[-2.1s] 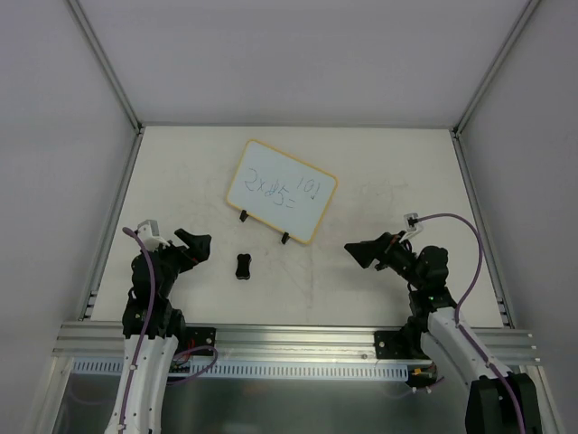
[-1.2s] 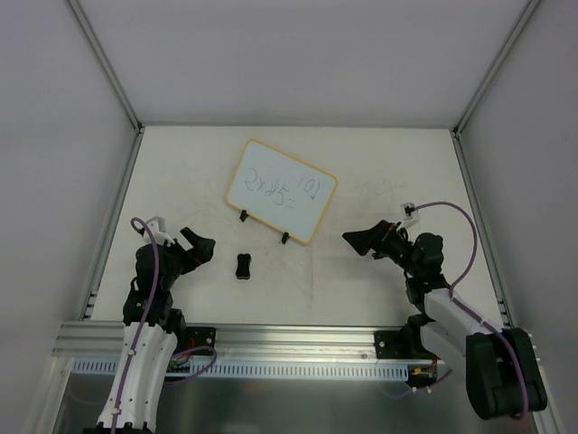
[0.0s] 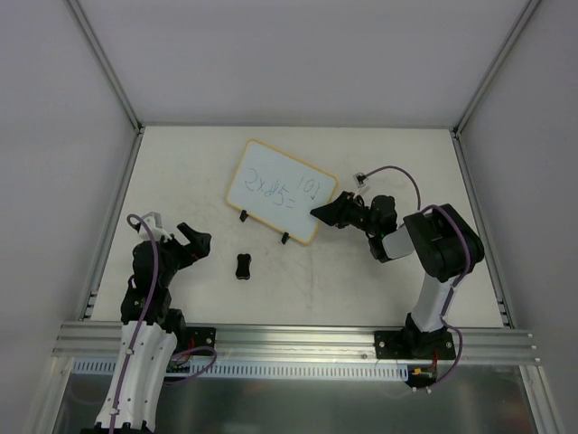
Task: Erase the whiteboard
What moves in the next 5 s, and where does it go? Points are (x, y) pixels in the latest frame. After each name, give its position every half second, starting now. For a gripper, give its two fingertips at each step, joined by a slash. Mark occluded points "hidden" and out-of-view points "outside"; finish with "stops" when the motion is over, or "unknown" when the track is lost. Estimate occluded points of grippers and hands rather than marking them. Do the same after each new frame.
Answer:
black bone-shaped eraser: (243, 267) (243, 267) (243, 267) (243, 267) (243, 267) (243, 267) (242, 266) (239, 258) (227, 211) (233, 181) (242, 178)
left gripper: (210, 235)/(183, 223) (228, 242)/(205, 223) (243, 247)/(222, 233) (252, 254)/(228, 249) (256, 265)/(229, 264) (257, 267)/(229, 265) (253, 267)/(231, 265) (247, 258)/(233, 258) (234, 210)/(220, 212) (239, 180)/(226, 181) (249, 178)/(236, 179)

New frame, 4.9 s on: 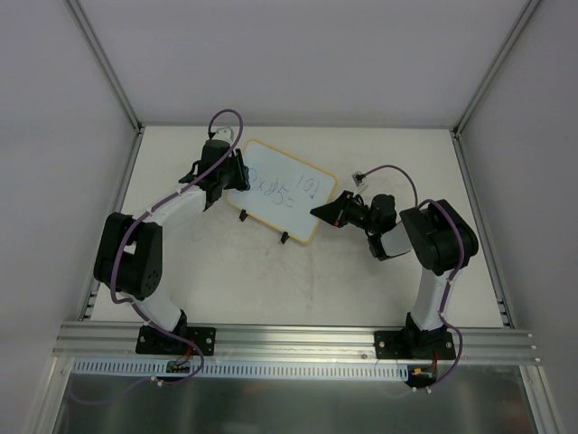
black bone-shaped eraser: (242, 178) (244, 180) (246, 183) (261, 188) (282, 197) (299, 204) (280, 195) (269, 192) (273, 197) (280, 201) (276, 194)
left gripper: (248, 178)/(236, 179) (250, 180)/(238, 181) (252, 183)/(239, 184) (267, 188)/(255, 187) (289, 197)/(276, 196) (305, 205)/(293, 203) (285, 195)/(273, 194) (275, 192)/(263, 192) (279, 197)/(266, 197) (286, 201)/(273, 200) (282, 194)/(270, 194)

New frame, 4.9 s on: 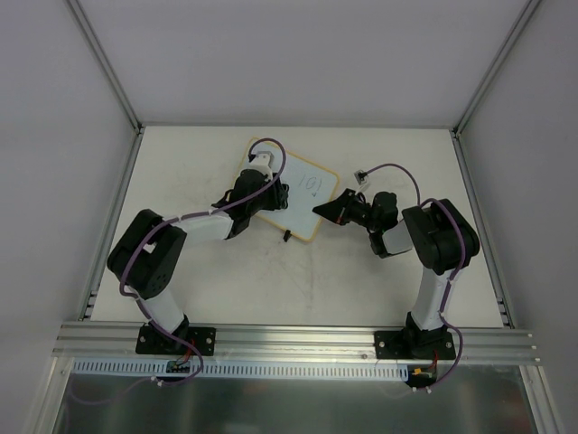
black bone-shaped eraser: (281, 196) (259, 184) (257, 184) (244, 188) (233, 198) (236, 204) (240, 201) (243, 191) (245, 183) (256, 181) (269, 181)
left gripper: (287, 196)/(275, 196) (265, 184)/(253, 185) (263, 182)/(251, 185) (250, 187)/(238, 190) (240, 196)/(227, 199) (243, 204)/(230, 204) (248, 202)/(234, 200) (250, 191)/(236, 191) (252, 182)/(239, 183) (263, 181)/(250, 182) (276, 181)/(263, 181)

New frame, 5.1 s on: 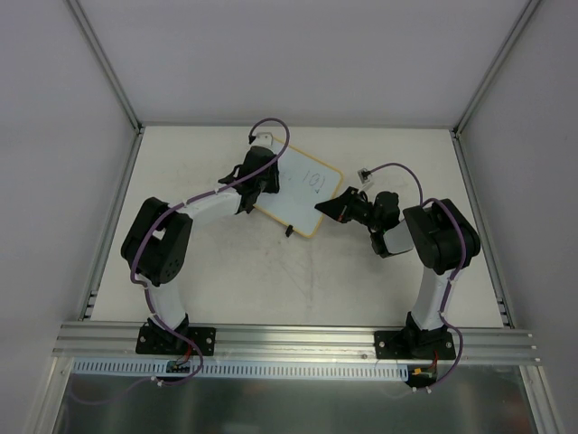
black bone-shaped eraser: (272, 181) (303, 188) (293, 182) (259, 170) (272, 173) (287, 179) (263, 169) (248, 163) (247, 164) (263, 164) (274, 171)
left gripper: (278, 181)/(266, 181) (309, 190)/(297, 186) (298, 183)/(286, 180) (264, 170)/(252, 169) (278, 174)/(266, 172) (292, 180)/(280, 178) (268, 169)/(256, 169) (255, 163)/(242, 163) (252, 164)/(240, 164) (268, 164)/(257, 164) (280, 172)/(268, 170)

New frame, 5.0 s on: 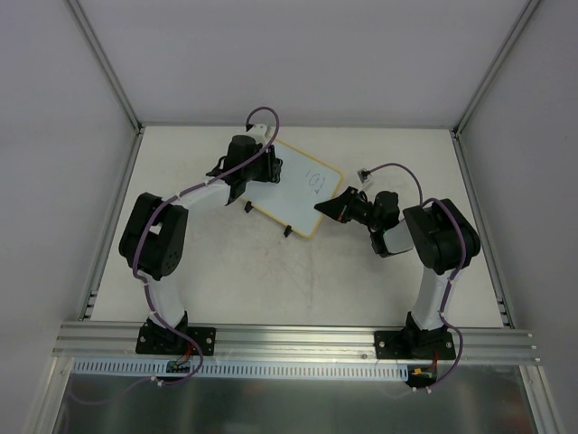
black bone-shaped eraser: (275, 171) (255, 183) (242, 187) (254, 187) (266, 186) (293, 190) (309, 193) (314, 196) (311, 193) (297, 183) (302, 185)
left gripper: (280, 172)/(268, 170) (261, 183)/(249, 184) (248, 186)/(235, 189) (260, 186)/(247, 188) (272, 186)/(260, 187) (298, 191)/(286, 190) (316, 195)/(303, 191) (320, 199)/(308, 193) (318, 196)/(305, 190) (303, 185)/(290, 181) (308, 187)/(296, 182)

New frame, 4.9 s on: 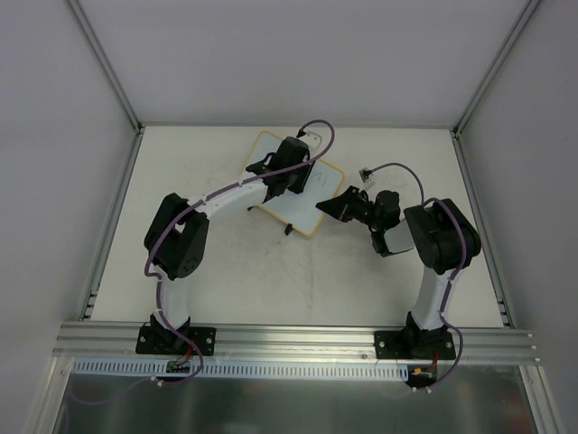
black bone-shaped eraser: (299, 183) (314, 192) (309, 184) (301, 175) (309, 179) (320, 187) (300, 175) (271, 174) (242, 180) (228, 215) (226, 239)
left gripper: (305, 184)/(293, 180) (320, 194)/(308, 188) (315, 186)/(303, 181) (307, 177)/(295, 174) (315, 181)/(302, 176) (327, 191)/(315, 184) (305, 177)/(293, 172) (277, 174)/(264, 173) (248, 179)/(235, 181) (234, 213)/(221, 216) (238, 235)/(216, 240)

